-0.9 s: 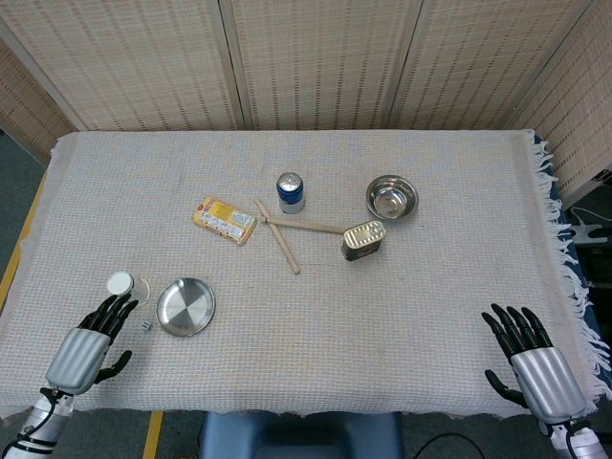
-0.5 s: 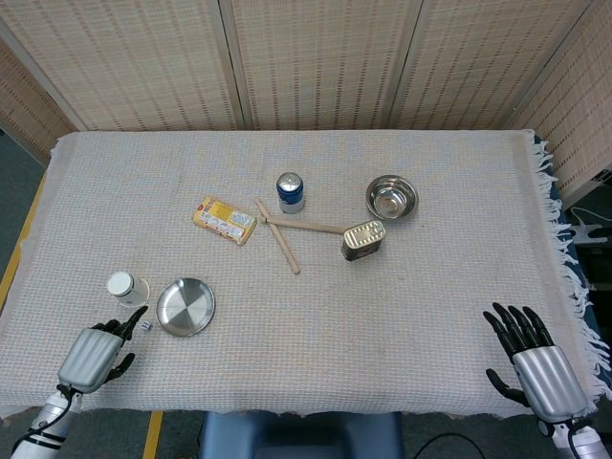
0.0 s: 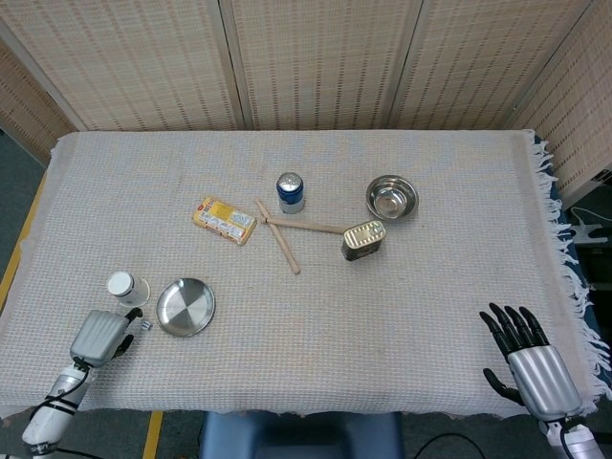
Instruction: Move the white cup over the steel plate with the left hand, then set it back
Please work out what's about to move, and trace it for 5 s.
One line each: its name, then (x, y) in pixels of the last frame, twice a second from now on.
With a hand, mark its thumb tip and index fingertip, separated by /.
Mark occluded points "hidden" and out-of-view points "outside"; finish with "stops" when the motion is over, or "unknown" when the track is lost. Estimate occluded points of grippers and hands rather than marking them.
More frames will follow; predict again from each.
white paper cup: (128, 288) (128, 288) (128, 288) (128, 288) (128, 288) (128, 288) (128, 288) (128, 288) (132, 288) (167, 294) (175, 299)
small die: (146, 326) (146, 326) (146, 328) (153, 321) (181, 306) (190, 299) (192, 300) (192, 300) (192, 300) (192, 300) hidden
left robot hand: (131, 337)/(141, 315) (140, 334)/(147, 319) (144, 334)/(149, 322) (152, 327)/(155, 315) (177, 312)/(182, 297) (168, 307)/(177, 280) (141, 301)/(149, 261) (128, 297)/(134, 265) (131, 296)/(136, 273) (160, 305)/(166, 282) (177, 311)/(185, 289)

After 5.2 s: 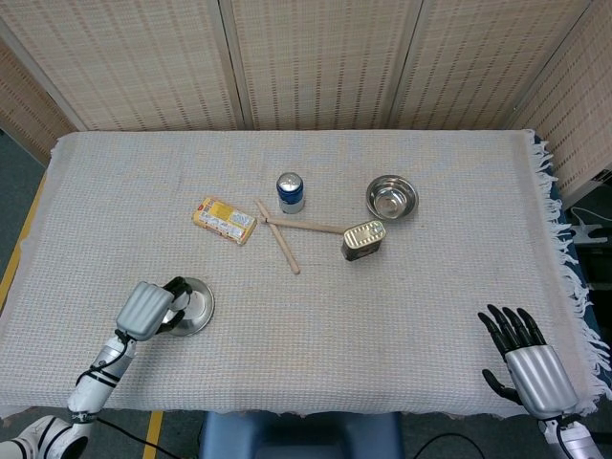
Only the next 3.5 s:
white paper cup: (177, 300) (169, 300) (167, 302) (167, 303) (164, 304) (164, 302) (122, 290) (112, 297)
round steel plate: (185, 307) (182, 305) (182, 305) (181, 307) (177, 306) (172, 306) stops
left robot hand: (183, 313)/(190, 291) (173, 314)/(180, 291) (171, 316)/(179, 293) (171, 317)/(179, 294) (171, 319)/(179, 298) (165, 315)/(173, 294) (121, 301)/(125, 280) (112, 306)/(118, 278)

